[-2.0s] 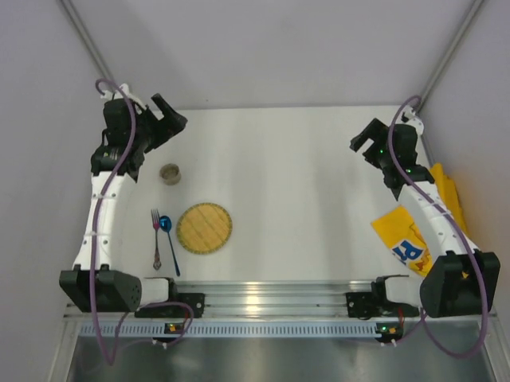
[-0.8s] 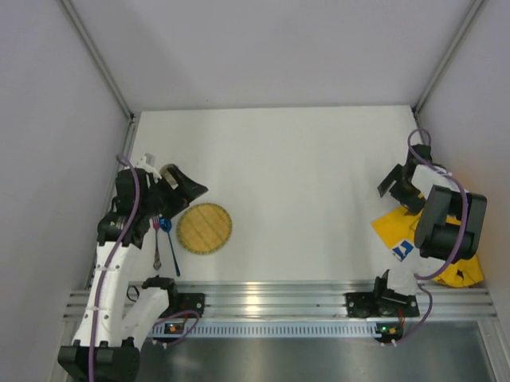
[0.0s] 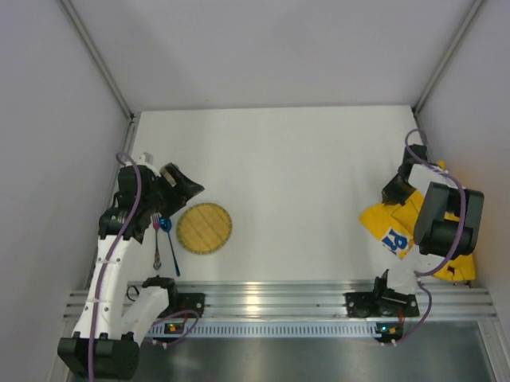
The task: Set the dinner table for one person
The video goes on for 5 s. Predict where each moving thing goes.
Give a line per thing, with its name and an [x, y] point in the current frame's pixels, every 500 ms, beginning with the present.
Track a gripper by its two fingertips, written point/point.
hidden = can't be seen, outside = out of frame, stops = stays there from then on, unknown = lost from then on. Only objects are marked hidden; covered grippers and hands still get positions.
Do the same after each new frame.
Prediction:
yellow cartoon placemat: [425, 227] [369, 202] [331, 191] [325, 192] [323, 192] [323, 192] [319, 194] [314, 198] stops
robot's left gripper: [185, 202]/[202, 187] [180, 193]/[197, 178] [178, 187]/[196, 172] [178, 187]/[196, 172] [181, 186]/[199, 172] [179, 187]/[196, 173] [179, 188]/[196, 174] [180, 188]/[197, 174] [179, 191]/[197, 177] [180, 220]/[198, 205] [185, 238]/[200, 224]
robot's right gripper: [385, 203]/[385, 203] [293, 160]/[293, 160] [262, 190]/[262, 190] [246, 181]/[269, 186] [304, 174]/[304, 175] [289, 184]/[289, 184] [275, 192]/[275, 192] [261, 203]/[261, 203] [245, 184]/[262, 188] [245, 193]/[264, 198] [222, 198]/[238, 204]

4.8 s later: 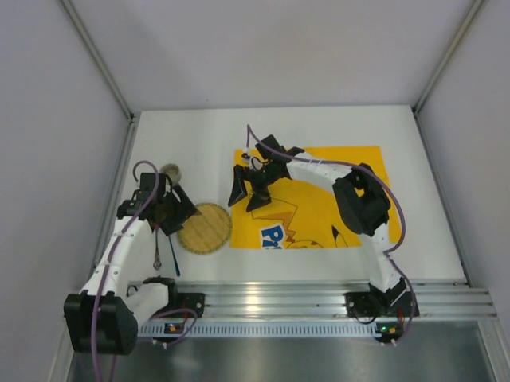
round woven plate: [204, 228] [204, 228] [199, 228] [200, 225] [197, 225] [230, 199] [291, 174] [299, 182] [302, 187] stops
robot's left gripper: [183, 226]/[199, 213] [188, 247]/[203, 234] [193, 251]/[207, 238] [195, 249]/[209, 236] [193, 246]/[207, 233] [179, 173]/[198, 157] [181, 190]/[204, 173] [179, 189]/[202, 172] [166, 172]/[190, 156] [153, 178]/[171, 163] [156, 177]/[166, 169]
robot's right gripper: [229, 205]/[246, 210] [219, 197]/[234, 203] [213, 204]/[229, 210] [209, 210]/[222, 214] [212, 220]/[213, 221] [238, 198]/[239, 198] [307, 174]/[308, 175] [313, 186]/[315, 187] [319, 179]/[341, 187] [323, 173]/[346, 180] [321, 178]/[344, 186]

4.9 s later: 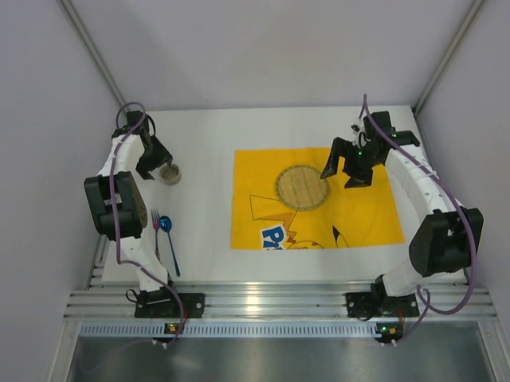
small beige cup: [170, 174] [168, 174] [166, 174] [166, 174] [166, 174] [172, 172] [205, 165] [242, 158] [245, 162] [252, 170] [261, 174]
robot's left gripper: [153, 178]/[168, 167] [167, 176]/[167, 176] [154, 166]/[167, 157] [151, 170]/[163, 162] [152, 178]/[161, 173] [162, 178]/[163, 177] [209, 162]/[211, 161] [236, 160]/[238, 160] [236, 165]/[237, 165] [240, 170]/[241, 170] [253, 166]/[262, 165]
robot's right gripper: [322, 177]/[344, 186] [317, 172]/[339, 181] [296, 163]/[318, 168] [296, 171]/[319, 176] [299, 177]/[322, 182] [297, 174]/[320, 180] [242, 167]/[262, 169] [244, 183]/[262, 184] [250, 171]/[267, 175] [255, 170]/[263, 172] [269, 177]/[270, 177]

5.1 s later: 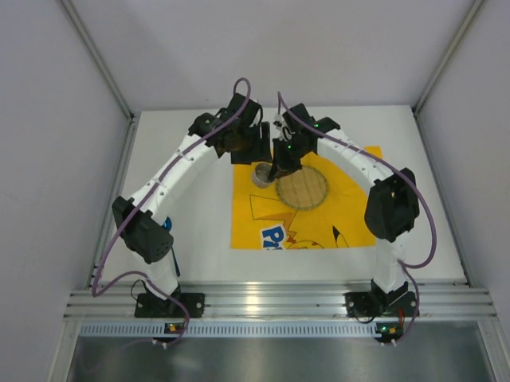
small beige cup: [263, 174] [351, 143] [358, 152] [357, 155] hidden hidden hidden [355, 156] stops
blue metallic spoon: [170, 241] [170, 241] [170, 241] [170, 241] [170, 241] [173, 241] [178, 232] [184, 213] [213, 187] [241, 169] [257, 166]
iridescent purple fork: hidden [156, 238] [156, 238] [156, 238] [156, 238] [161, 239] [173, 231] [176, 229] stops
robot's left gripper: [251, 162]/[270, 160] [221, 185]/[247, 181] [194, 199]/[219, 189] [169, 207]/[188, 193] [171, 232]/[187, 219] [158, 234]/[173, 226] [168, 224]/[170, 223] [169, 204]/[169, 204] [208, 173]/[208, 173] [229, 155]/[229, 155] [229, 151]/[229, 151]
robot's right gripper: [273, 178]/[273, 178] [357, 149]/[357, 150] [365, 158]/[366, 158] [353, 159]/[376, 170] [314, 174]/[340, 181] [318, 186]/[345, 192] [318, 186]/[345, 191] [316, 178]/[343, 184] [272, 168]/[287, 177] [247, 184]/[258, 193] [248, 189]/[248, 189]

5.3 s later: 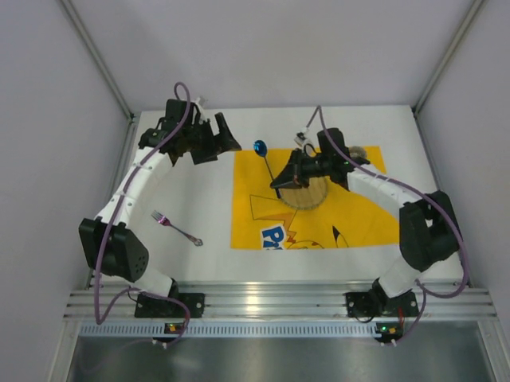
blue metallic spoon: [266, 165] [331, 177] [358, 198] [363, 200] stops
iridescent purple fork: [176, 228] [176, 228] [176, 228] [176, 228] [176, 228] [176, 228] [177, 226] [203, 196] [251, 190] [255, 196] [254, 196]
robot's left gripper: [217, 157]/[240, 148] [195, 187]/[218, 176] [192, 198]/[215, 187] [189, 208]/[212, 197] [177, 238]/[196, 222] [174, 240]/[191, 225] [178, 230]/[178, 230] [202, 186]/[202, 186] [255, 198]/[255, 198] [255, 198]/[256, 198] [246, 198]/[258, 198]
robot's right gripper: [271, 185]/[271, 185] [343, 212]/[343, 212] [358, 216]/[358, 216] [361, 218]/[385, 225] [358, 202]/[383, 209] [352, 210]/[377, 217] [350, 210]/[374, 217] [346, 210]/[372, 217] stops

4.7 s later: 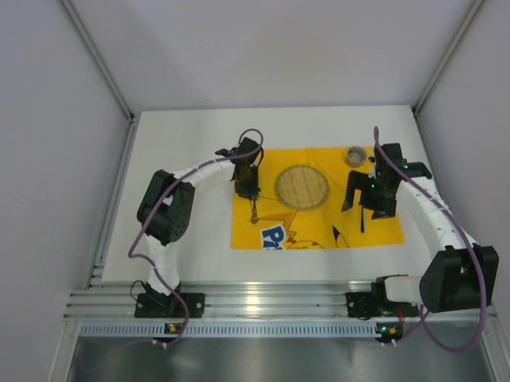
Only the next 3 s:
robot's left gripper: [252, 198]/[256, 198] [244, 182]/[261, 182] [212, 147]/[241, 150] [158, 186]/[184, 180] [163, 198]/[187, 193] [172, 188]/[196, 186] [169, 187]/[194, 185]
robot's right gripper: [344, 210]/[371, 217] [339, 201]/[367, 207] [321, 186]/[349, 186] [330, 190]/[356, 183] [328, 204]/[353, 195] [328, 207]/[353, 198] [324, 195]/[350, 194]

